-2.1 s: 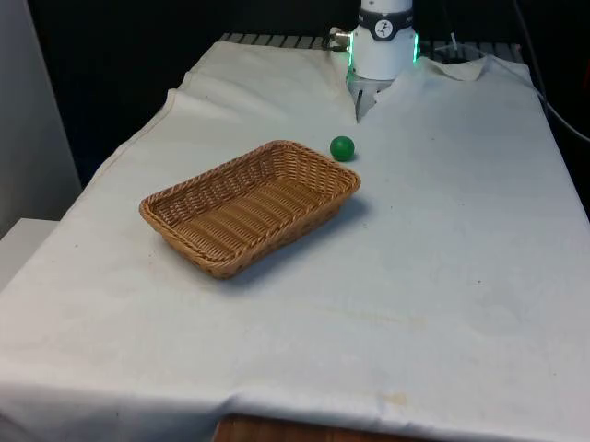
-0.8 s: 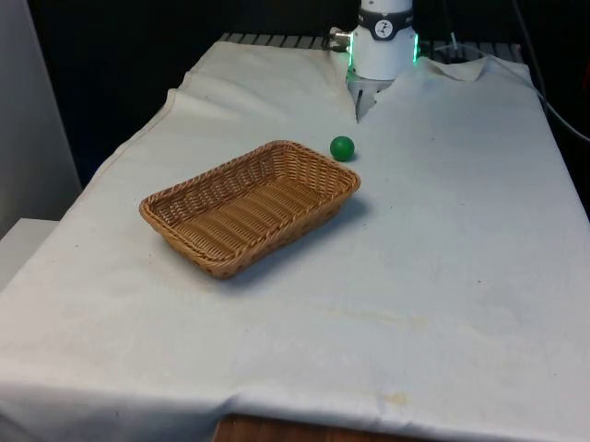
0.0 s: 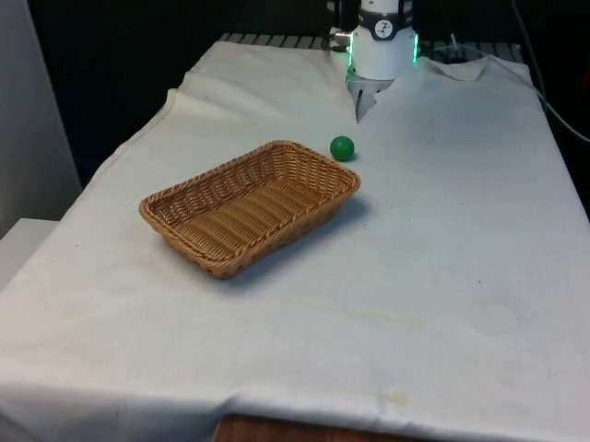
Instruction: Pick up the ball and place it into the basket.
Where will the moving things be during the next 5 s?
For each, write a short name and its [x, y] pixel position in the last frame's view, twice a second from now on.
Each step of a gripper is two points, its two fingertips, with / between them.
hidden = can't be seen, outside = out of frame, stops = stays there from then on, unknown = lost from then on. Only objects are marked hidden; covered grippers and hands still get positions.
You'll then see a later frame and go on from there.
black gripper: [336, 25]/[401, 24] [334, 50]/[395, 49] [339, 73]/[397, 71] [342, 91]/[398, 90] [339, 110]/[393, 108] [333, 123]/[386, 124] [325, 128]/[378, 131] [317, 133]/[369, 138] [311, 138]/[363, 144] [313, 139]/[364, 146] [313, 143]/[363, 151]

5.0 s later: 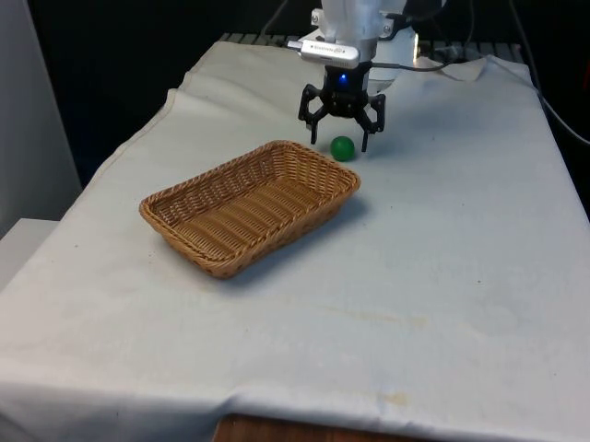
green ball: [342, 148] [337, 148] [340, 146] [348, 134] [354, 124] [360, 112] [368, 96] [366, 103] [355, 114] [335, 131] [317, 149]
black gripper: [313, 143]/[363, 151] [324, 150]/[351, 155] [326, 147]/[354, 152] [333, 137]/[362, 140] [339, 129]/[370, 130] [346, 118]/[377, 118] [352, 103]/[385, 101] [349, 110]/[383, 110] [337, 120]/[372, 121] [318, 138]/[353, 138] [299, 155]/[335, 156]

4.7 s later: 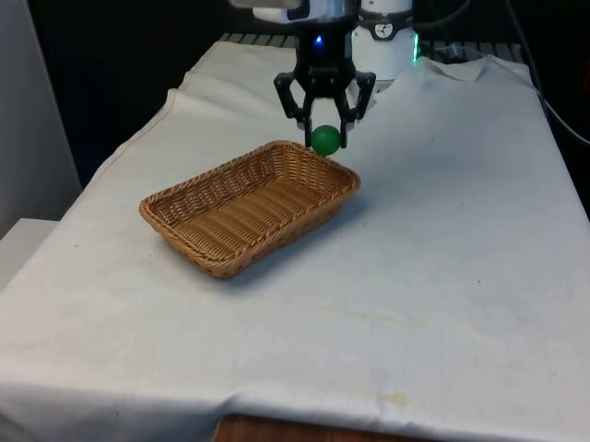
green ball: [325, 140] [311, 155] [295, 171] [281, 190] [282, 199] [286, 205] [290, 211] stops
black gripper: [308, 146]/[344, 147] [293, 160]/[329, 162] [279, 176]/[314, 179] [265, 193]/[299, 199] [260, 184]/[302, 190] [257, 167]/[309, 174] [255, 151]/[316, 157] [278, 130]/[342, 134] [310, 113]/[377, 115] [346, 113]/[413, 113] [359, 103]/[428, 104]

